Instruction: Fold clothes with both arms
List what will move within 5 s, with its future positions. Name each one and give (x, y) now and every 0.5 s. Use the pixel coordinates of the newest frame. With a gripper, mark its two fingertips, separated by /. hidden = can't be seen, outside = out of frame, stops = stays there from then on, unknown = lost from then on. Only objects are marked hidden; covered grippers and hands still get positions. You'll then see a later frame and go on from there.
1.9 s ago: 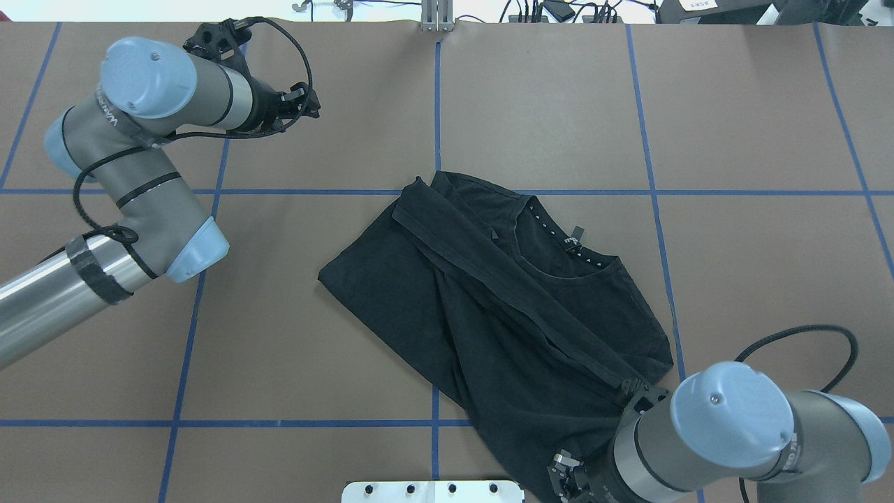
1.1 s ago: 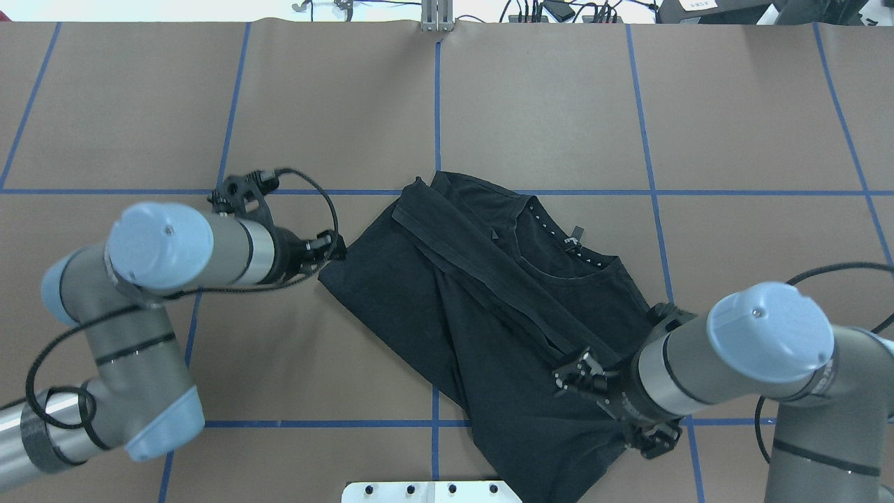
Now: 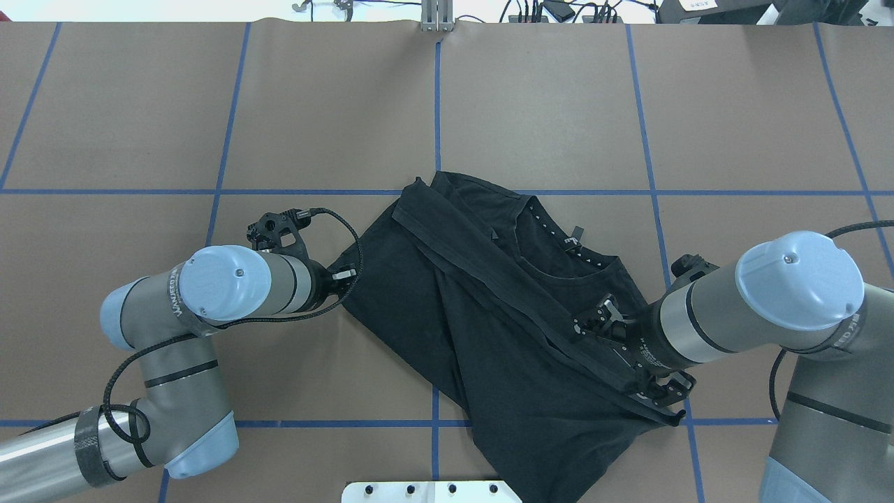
black t-shirt: (503, 324) (472, 295) (447, 254) (436, 233) stops
robot's left gripper: (338, 287)/(346, 284) (324, 219)/(325, 219) (355, 110)/(356, 110) (357, 62)/(375, 58) (323, 87)/(357, 81) (273, 124)/(307, 118) (250, 141)/(285, 135) (241, 149)/(276, 144) (237, 153)/(271, 147) stops
robot's right gripper: (575, 341)/(621, 388) (577, 336)/(623, 384) (588, 318)/(632, 368) (590, 296)/(633, 346) (552, 237)/(596, 279) (500, 179)/(547, 210) (455, 234)/(504, 248) (440, 314)/(478, 310) (437, 365)/(469, 349) (443, 379)/(467, 365) (458, 368)/(458, 368)

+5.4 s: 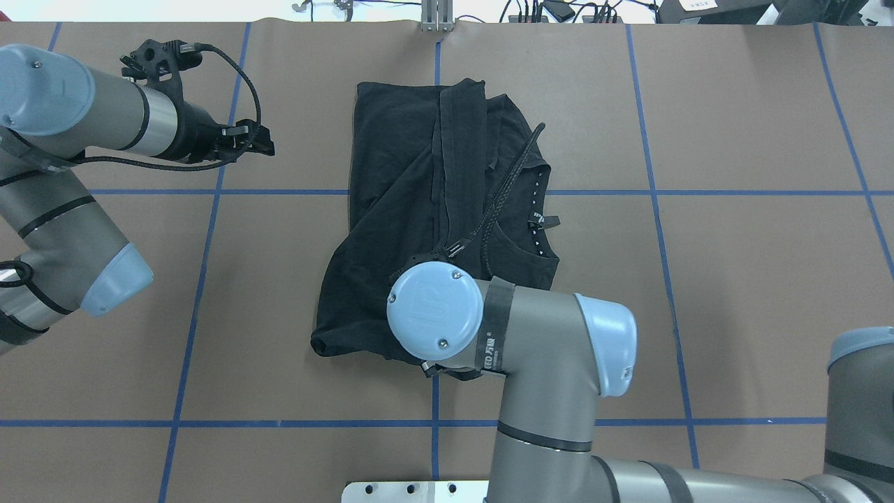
black t-shirt: (436, 233) (455, 257) (468, 270) stops
robot's left gripper: (237, 156)/(272, 149) (241, 155)/(276, 147) (242, 155)/(278, 147) (243, 156)/(278, 148) (243, 157)/(278, 149) (243, 158)/(278, 150) (243, 159)/(279, 151) (242, 160)/(277, 153) (215, 177)/(251, 172) stops
robot's right gripper: (472, 352)/(473, 352) (576, 403)/(576, 403) (581, 408)/(594, 404) (549, 362)/(602, 350) (485, 240)/(539, 225) (444, 171)/(493, 155) (443, 130)/(473, 116) (455, 129)/(476, 117) (448, 133)/(470, 120) (452, 136)/(470, 125) (465, 127)/(466, 127)

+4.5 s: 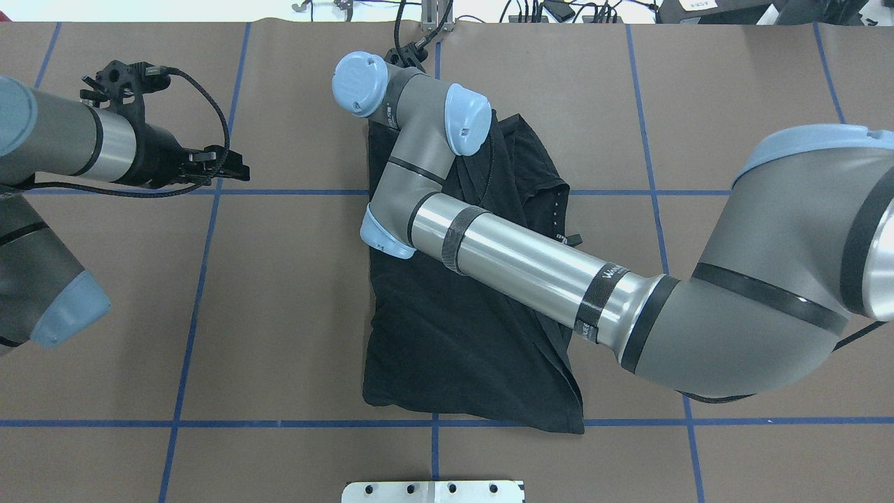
robot's right gripper: (454, 135)/(469, 126) (465, 126)/(466, 126) (471, 102)/(472, 102) (522, 110)/(523, 109) (543, 106)/(548, 103) (525, 112)/(559, 91) (516, 167)/(564, 141) (520, 278)/(565, 250) (528, 328)/(566, 300) (543, 365)/(572, 341) (549, 376)/(570, 358)

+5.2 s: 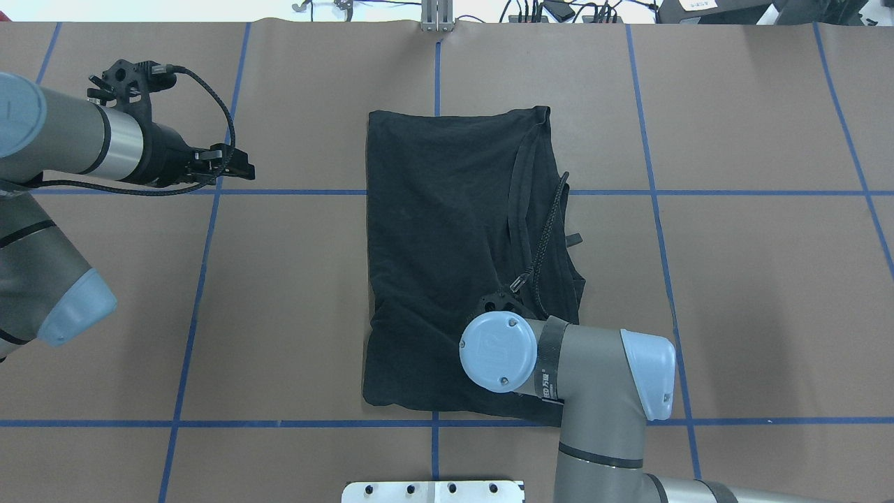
black t-shirt: (469, 267) (471, 267) (483, 276) (493, 284) stops
robot's right gripper: (554, 369)/(562, 362) (577, 355)/(577, 355) (618, 390)/(618, 390) (608, 390)/(631, 379) (565, 375)/(627, 374) (562, 356)/(614, 388) (571, 346)/(602, 391) (572, 342)/(596, 389) (567, 352)/(594, 405) (567, 361)/(591, 415) (565, 365)/(586, 418)

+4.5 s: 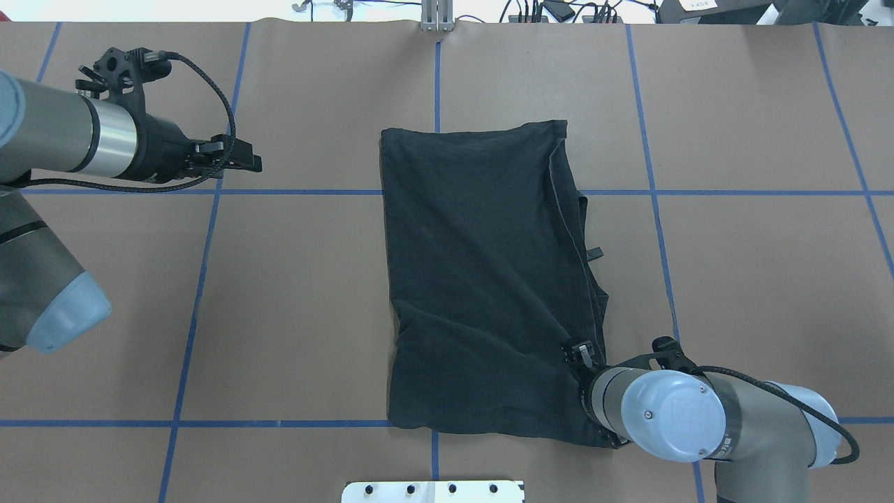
robot's left gripper: (224, 171)/(260, 165) (224, 170)/(260, 164) (223, 169)/(259, 163) (222, 170)/(258, 164) (223, 172)/(259, 164) (268, 199)/(303, 181) (337, 297)/(368, 272) (366, 393)/(395, 367) (371, 410)/(400, 384) (381, 414)/(409, 390) (387, 417)/(407, 398)
robot's right gripper: (568, 361)/(591, 414) (565, 365)/(586, 418) (566, 370)/(583, 413) (570, 383)/(576, 396) (572, 380)/(572, 381) stops

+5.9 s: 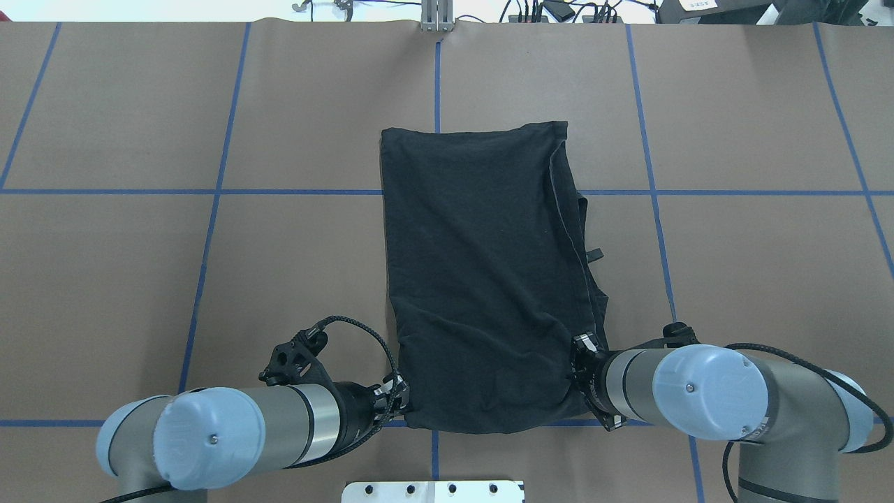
black t-shirt: (492, 279) (489, 286) (487, 253) (483, 227) (478, 215) (475, 207) stops
robot's left gripper: (408, 403)/(408, 403) (414, 408)/(415, 408) (407, 307)/(407, 306) (392, 198)/(393, 197) (372, 125)/(373, 124) (343, 98)/(377, 65) (311, 108)/(356, 84) (198, 113)/(251, 120) (21, 110)/(74, 140) outside outside
robot's right gripper: (573, 377)/(573, 379) (590, 376)/(591, 378) (592, 311)/(592, 313) (554, 199)/(554, 201) (528, 126)/(533, 137) (512, 64)/(533, 106) (552, 74)/(584, 112) (680, 101)/(728, 120) (843, 145)/outside outside outside

